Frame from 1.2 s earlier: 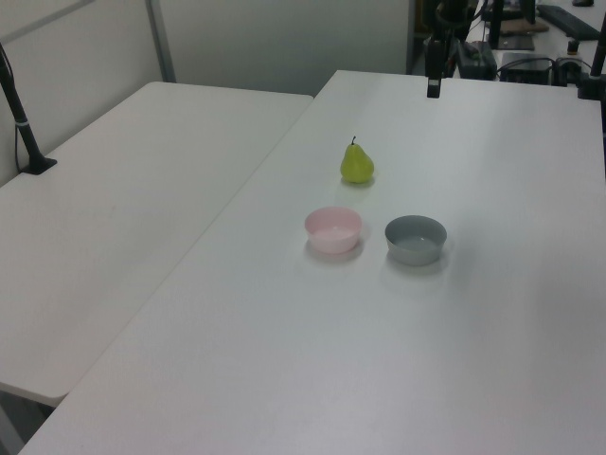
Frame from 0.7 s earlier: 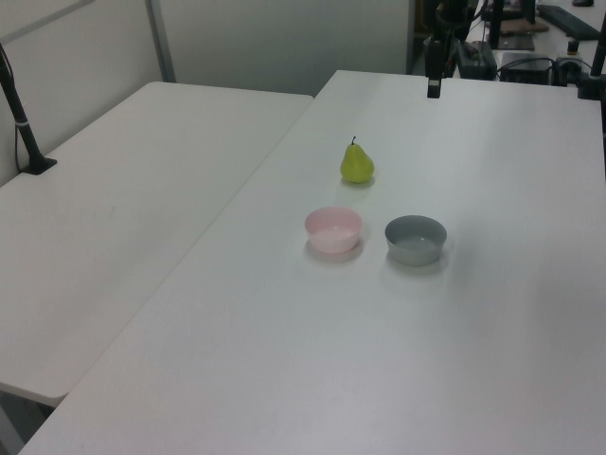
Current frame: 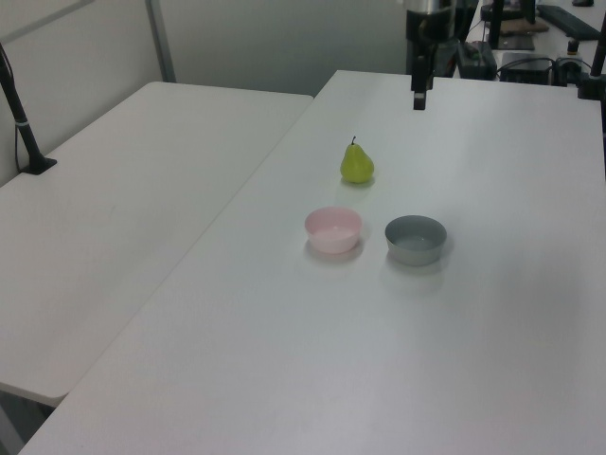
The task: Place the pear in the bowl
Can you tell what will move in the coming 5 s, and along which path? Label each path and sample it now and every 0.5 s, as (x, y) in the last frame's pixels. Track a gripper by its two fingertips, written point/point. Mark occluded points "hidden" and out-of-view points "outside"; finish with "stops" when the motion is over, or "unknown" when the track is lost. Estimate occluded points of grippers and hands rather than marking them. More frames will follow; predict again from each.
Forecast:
green pear: (357, 165) (357, 165) (357, 165) (357, 165) (357, 165) (357, 165) (357, 165) (354, 158) (356, 132) (358, 115) (350, 121)
gripper: (426, 91)/(419, 109) (401, 105)/(391, 124) (379, 121)/(369, 142) (367, 143)/(357, 165) (366, 153)/(356, 175) (366, 158)/(356, 180) (362, 163)/(354, 181) (361, 161)/(353, 178) (361, 132)/(352, 149) (364, 114)/(355, 131) (361, 116)/(352, 133)

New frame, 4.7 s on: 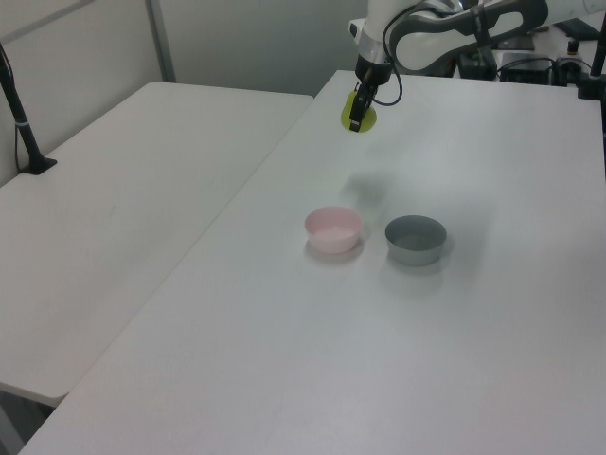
green pear: (359, 113) (342, 128) (328, 161) (329, 176) (337, 190) (340, 197) (338, 206) (335, 208) (338, 225) stops
gripper: (364, 113)/(355, 131) (349, 128)/(339, 146) (334, 160)/(324, 180) (334, 174)/(324, 195) (338, 182)/(329, 204) (345, 194)/(337, 217) (343, 201)/(336, 225) (340, 201)/(332, 226) (341, 198)/(332, 226) (340, 197)/(331, 225) (353, 161)/(341, 189)

